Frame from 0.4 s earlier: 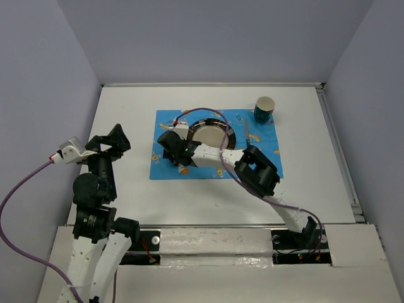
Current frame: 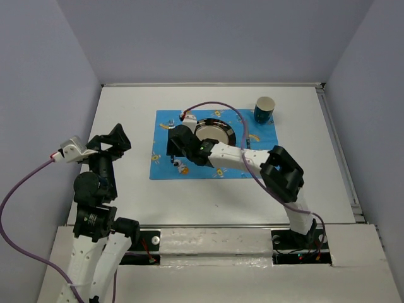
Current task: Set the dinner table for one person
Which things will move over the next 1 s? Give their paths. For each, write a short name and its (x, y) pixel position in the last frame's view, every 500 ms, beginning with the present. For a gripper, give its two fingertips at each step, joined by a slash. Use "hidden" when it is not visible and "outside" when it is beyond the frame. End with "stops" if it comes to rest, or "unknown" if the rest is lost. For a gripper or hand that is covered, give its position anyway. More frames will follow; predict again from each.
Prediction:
robot's left gripper: (98, 134)/(119, 123) (108, 131)/(129, 122) (117, 126)/(139, 122)
robot's right gripper: (169, 146)/(181, 146) (199, 134)/(218, 128) (262, 132)/(283, 134)

